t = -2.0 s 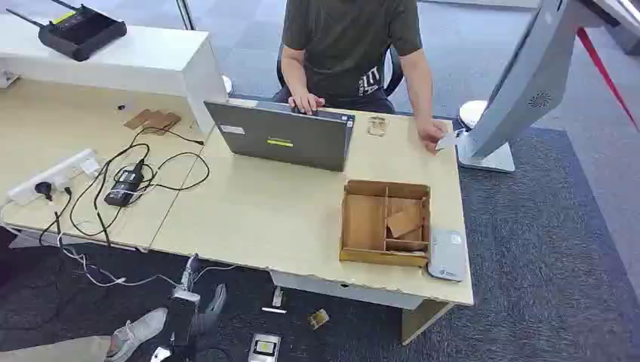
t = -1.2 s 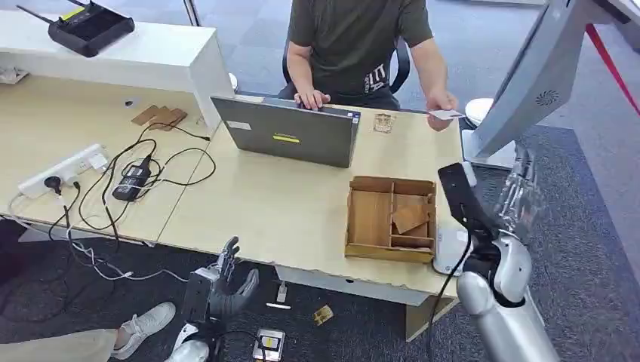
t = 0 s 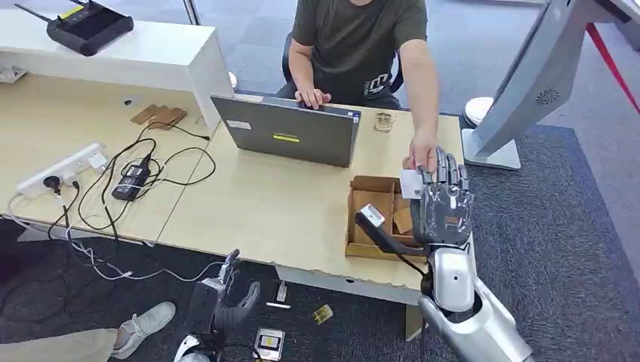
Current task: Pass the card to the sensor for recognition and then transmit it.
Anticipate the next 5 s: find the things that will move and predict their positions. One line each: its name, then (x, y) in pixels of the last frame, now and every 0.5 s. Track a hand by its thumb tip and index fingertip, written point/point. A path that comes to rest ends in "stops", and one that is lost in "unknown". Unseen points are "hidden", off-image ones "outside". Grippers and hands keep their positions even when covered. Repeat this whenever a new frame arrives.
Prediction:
white ID card: (414, 184) hidden (456, 215) (468, 263) (467, 270) (444, 219) (415, 194) (413, 187) (413, 148) (407, 106) (394, 124)
left robot hand: (256, 283)/(238, 250) (258, 284)/(240, 251) (249, 287)/(230, 254) (239, 287)/(218, 256) (236, 287)/(215, 256) (248, 282)/(228, 249) (271, 279)/(255, 242) (282, 278)/(268, 240) (278, 278)/(264, 242) (263, 278)/(246, 245) (244, 279)/(224, 250)
right robot hand: (415, 196)/(424, 173) (420, 200)/(425, 181) (453, 216)/(463, 203) (465, 267)/(475, 255) (467, 274)/(477, 260) (445, 222)/(454, 206) (416, 198)/(426, 179) (414, 193)/(424, 173) (409, 193)/(431, 159) (397, 216)/(425, 161) (393, 265)/(406, 208)
human hand on the right: (420, 168)/(408, 168) (426, 160)/(412, 167) (415, 128)/(414, 140) (413, 130)/(412, 141) (412, 130)/(412, 141) (410, 110)/(414, 135) (392, 145)/(400, 168) (401, 165)/(408, 182) (411, 137)/(415, 147) (403, 100)/(410, 107) (387, 109)/(394, 122)

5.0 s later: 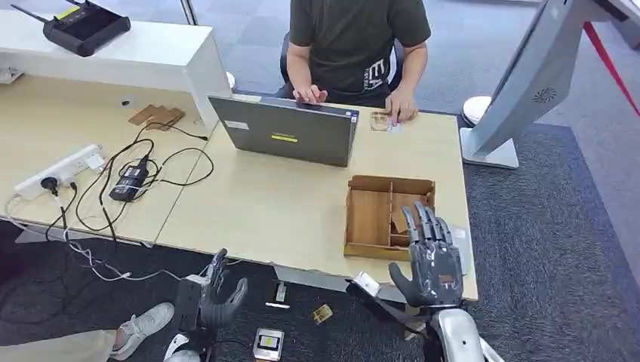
left robot hand: (244, 279)/(224, 250) (237, 283)/(217, 254) (229, 286)/(209, 257) (227, 286)/(208, 256) (227, 282)/(207, 253) (230, 280)/(209, 251) (233, 280)/(212, 250) (232, 278)/(211, 250) (231, 277)/(211, 249) (235, 275)/(216, 247) (242, 274)/(224, 245)
right robot hand: (393, 265)/(406, 208) (389, 267)/(399, 211) (386, 270)/(392, 214) (394, 265)/(403, 212) (397, 264)/(405, 210) (395, 264)/(403, 211) (399, 265)/(408, 218) (401, 260)/(405, 239) (399, 252)/(399, 235) (399, 229)/(400, 213) (402, 212)/(403, 196)
human hand on the right: (387, 109)/(394, 122) (380, 113)/(385, 125) (372, 116)/(377, 128) (375, 108)/(374, 127) (385, 102)/(389, 126) (383, 105)/(390, 129) (383, 106)/(389, 129) (383, 106)/(389, 129) (383, 106)/(389, 129) (385, 104)/(389, 124) (383, 116)/(390, 135)

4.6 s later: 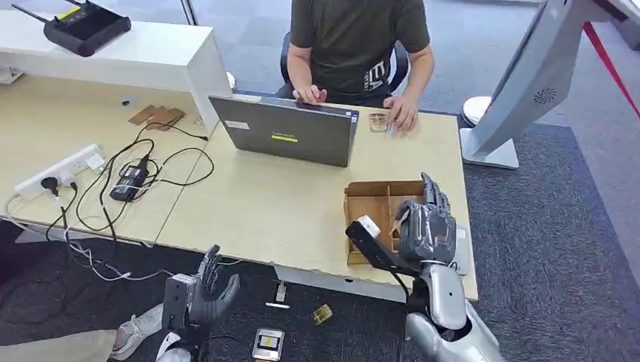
gold patterned card: hidden hidden hidden (397, 162) (399, 138) (400, 113) (404, 121) (400, 120) (402, 119) (416, 114) (395, 117)
left robot hand: (236, 275)/(217, 246) (244, 274)/(225, 245) (251, 273)/(233, 243) (257, 272)/(240, 242) outside outside outside outside (268, 275)/(243, 262) (246, 257)/(234, 242) outside
right robot hand: (399, 224)/(400, 208) (402, 209)/(404, 193) (405, 193)/(407, 179) (408, 181)/(410, 167) outside outside outside outside outside outside outside
human hand on the right: (385, 103)/(389, 123) (383, 119)/(390, 138) (380, 136)/(390, 153) (380, 145)/(392, 161) (389, 128)/(397, 143) (398, 110)/(402, 125) (400, 113)/(403, 126) (398, 113)/(402, 127) (400, 112)/(404, 126) (414, 108)/(418, 122) (394, 110)/(400, 124)

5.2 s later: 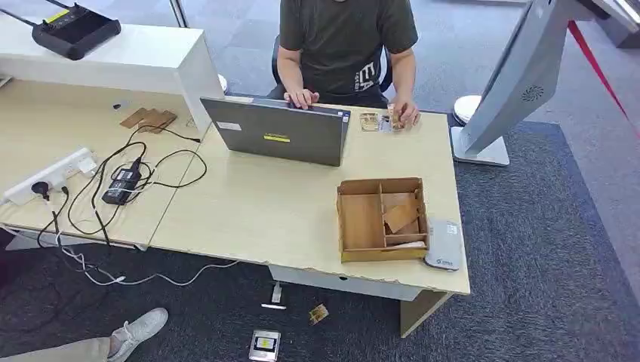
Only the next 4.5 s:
gold patterned card: (396, 118) (395, 118) (406, 129) (412, 157) (403, 235) (405, 243) hidden hidden hidden hidden
left robot hand: outside outside outside (241, 300)/(220, 282) (243, 299)/(211, 287) (236, 298)/(210, 284) (254, 276)/(228, 262) outside outside (18, 265)/(2, 310)
human hand on the right: (395, 111)/(400, 125) (394, 111)/(400, 125) (406, 118)/(412, 133) (414, 144)/(420, 158) (402, 217)/(409, 227) (391, 179)/(401, 194) (384, 169)/(394, 174) (385, 127)/(391, 135) (396, 112)/(401, 125) (401, 120)/(408, 134)

